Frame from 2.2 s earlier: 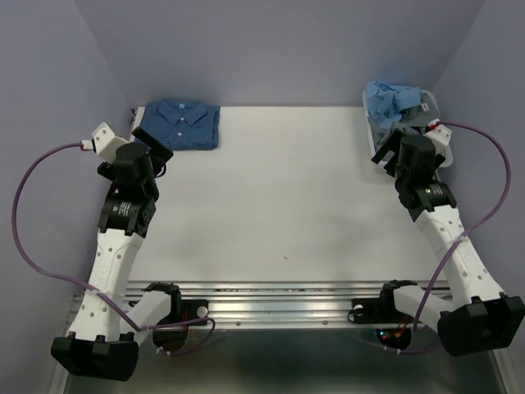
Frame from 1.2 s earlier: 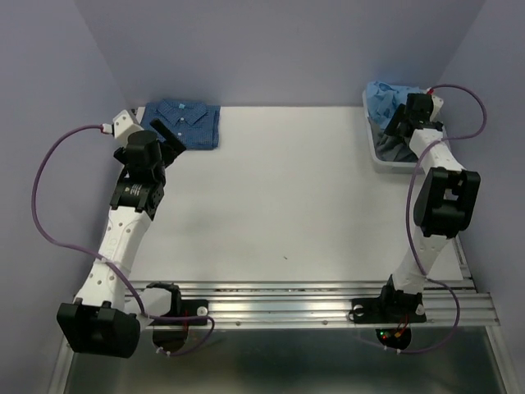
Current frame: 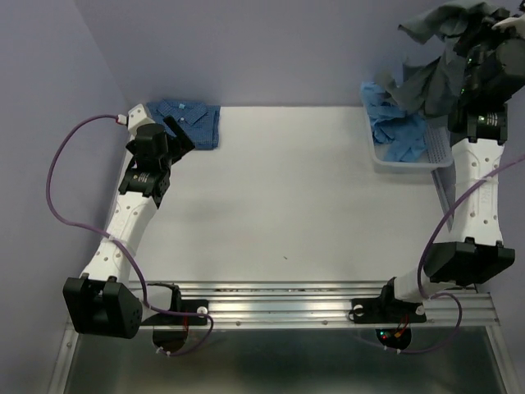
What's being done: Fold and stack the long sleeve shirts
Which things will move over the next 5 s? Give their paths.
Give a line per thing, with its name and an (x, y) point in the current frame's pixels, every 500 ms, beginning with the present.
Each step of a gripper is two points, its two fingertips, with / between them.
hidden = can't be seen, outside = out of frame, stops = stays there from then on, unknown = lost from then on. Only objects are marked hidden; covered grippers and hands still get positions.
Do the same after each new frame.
grey long sleeve shirt: (439, 66) (398, 74) (334, 100) (258, 117) (234, 134) (238, 152) (290, 166) (290, 166) (292, 165) (291, 160) (278, 155)
robot's left gripper: (162, 152)/(186, 136) (162, 150)/(187, 135) (156, 149)/(181, 133) (155, 171)/(177, 153) (145, 183)/(167, 163) (151, 182)/(172, 162) (185, 183)/(206, 168) (222, 194)/(243, 184) (240, 186)/(247, 183) (248, 173)/(248, 173) (236, 145)/(236, 145)
robot's right gripper: (474, 12)/(475, 13) outside outside (236, 33)/(236, 33) (190, 48)/(190, 48) (293, 87)/(301, 84) (326, 138)/(354, 133) (308, 162)/(334, 155) (312, 163)/(338, 158) (321, 155)/(343, 151) (318, 154)/(342, 150)

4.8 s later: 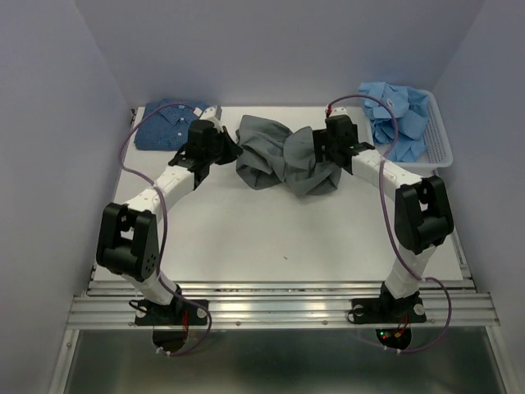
grey long sleeve shirt: (285, 156) (271, 154) (269, 142) (274, 116) (279, 115) (289, 125) (266, 162) (252, 206) stops
robot's left gripper: (241, 151)/(241, 151) (232, 149)/(232, 149) (202, 108)/(202, 108) (156, 60)/(156, 60) (149, 37)/(149, 37) (135, 65)/(135, 65) (172, 66)/(172, 66) (185, 142)/(207, 130) (204, 190)/(225, 178) (230, 223)/(250, 212) (243, 219)/(243, 219)
robot's right gripper: (323, 153)/(348, 149) (304, 160)/(312, 158) (351, 101)/(352, 101) (392, 69)/(393, 69) (406, 61)/(407, 61) (440, 70)/(441, 69) (365, 107)/(366, 107) (337, 144)/(362, 149) (277, 167)/(297, 152) (279, 172)/(298, 155) (308, 158)/(332, 152)

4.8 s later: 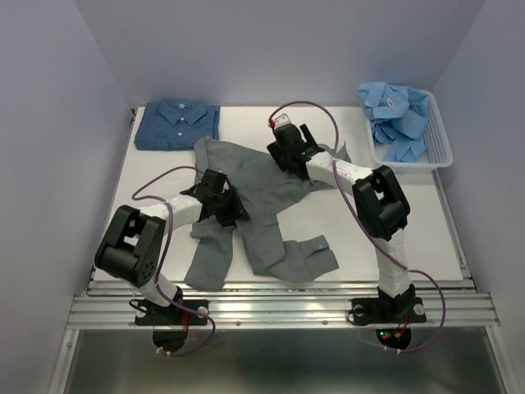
grey long sleeve shirt: (251, 207) (253, 205) (254, 205) (255, 205) (262, 132) (274, 135) (288, 182) (289, 190) (291, 190) (294, 180) (283, 115)
robot's left gripper: (240, 221)/(249, 217) (241, 210)/(241, 210) (237, 209)/(237, 209) (233, 205)/(233, 205) (221, 128)/(221, 128) (194, 82)/(206, 78) (215, 177)/(238, 168) (227, 216)/(248, 209) (246, 229)/(258, 227) (263, 184)/(263, 184) (215, 55)/(215, 55)
robot's right gripper: (290, 158)/(312, 146) (332, 165)/(358, 167) (337, 176)/(359, 185) (345, 172)/(349, 174) (356, 124)/(356, 124) (378, 74)/(378, 74) (350, 155)/(350, 155) (348, 176)/(348, 176) (348, 178)/(348, 178) (354, 167)/(354, 167) (396, 84)/(396, 84)

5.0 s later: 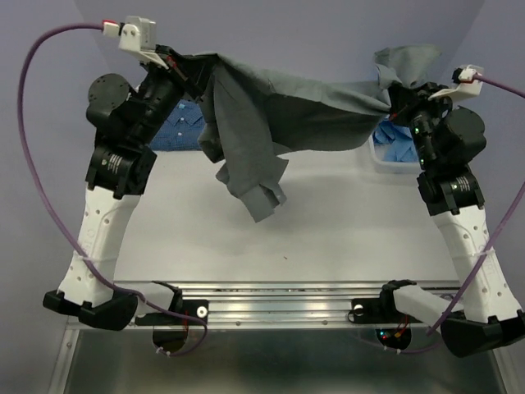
grey long sleeve shirt: (283, 115) (283, 121) (271, 114) (269, 116) (272, 125) (276, 140) (281, 160) stops
robot's left gripper: (215, 54)/(215, 54) (180, 39)/(180, 39) (168, 23)/(168, 23) (198, 23)/(198, 23) outside (190, 199)/(210, 184) (183, 185)/(204, 170) (192, 209)/(212, 192) (210, 217)/(211, 217) (214, 208)/(214, 208) (217, 183)/(217, 183)
robot's right gripper: (396, 84)/(396, 84) (406, 55)/(406, 55) (399, 52)/(399, 52) (350, 46)/(350, 46) (383, 6)/(383, 6) (348, 173)/(371, 183) (343, 169)/(367, 178) (324, 201)/(349, 207) (338, 208)/(363, 215) (346, 212)/(351, 214) (357, 181)/(357, 181)

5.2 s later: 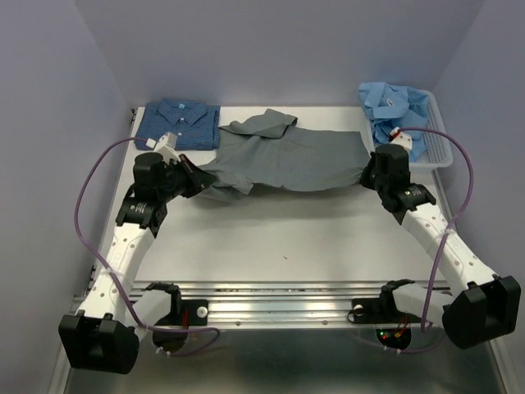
grey long sleeve shirt: (281, 157) (275, 152) (267, 140) (271, 152) (267, 91) (267, 139) (270, 172) (275, 178) (277, 183) stops
robot's left gripper: (215, 177)/(215, 177) (197, 114)/(197, 114) (135, 74)/(135, 74) (195, 42)/(195, 42) (173, 21)/(173, 21) (211, 201)/(211, 201) (217, 212)/(217, 212) (222, 228)/(223, 227) (196, 225)/(218, 212) (196, 247)/(219, 230) (168, 230)/(185, 207)
robot's right gripper: (366, 171)/(366, 171) (395, 113)/(395, 113) (445, 62)/(445, 62) (370, 70)/(370, 70) (400, 26)/(400, 26) (350, 180)/(350, 180) (356, 206)/(356, 206) (380, 219)/(380, 219) (364, 204)/(390, 215) (294, 201)/(316, 189) (237, 276)/(236, 247)

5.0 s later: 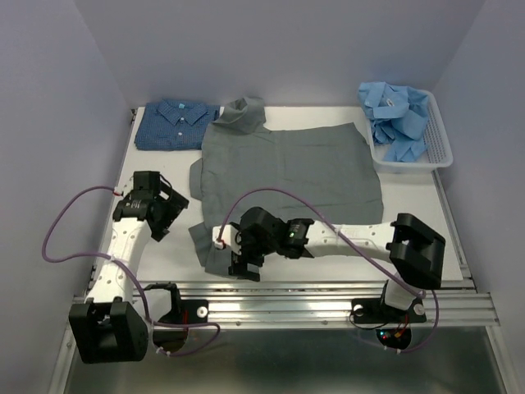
grey long sleeve shirt: (277, 183) (277, 183) (277, 183) (277, 183) (277, 183) (277, 183) (277, 184) (277, 181) (277, 165) (273, 163) (273, 161)
robot's left gripper: (168, 230)/(185, 207) (175, 230)/(193, 210) (206, 263)/(228, 247) (204, 266)/(229, 251) (203, 276)/(228, 260) (227, 279)/(233, 274) (228, 256)/(228, 256) (227, 247)/(227, 247) (219, 200)/(219, 200) (228, 177)/(228, 177) (223, 168)/(240, 158)
robot's right gripper: (236, 277)/(236, 247) (228, 283)/(233, 254) (271, 212)/(297, 202) (334, 198)/(358, 211) (345, 205)/(368, 219) (359, 204)/(381, 221) (363, 219)/(384, 237) (370, 230)/(373, 233) (368, 201)/(368, 201) (365, 178)/(365, 178) (364, 175)/(367, 177)

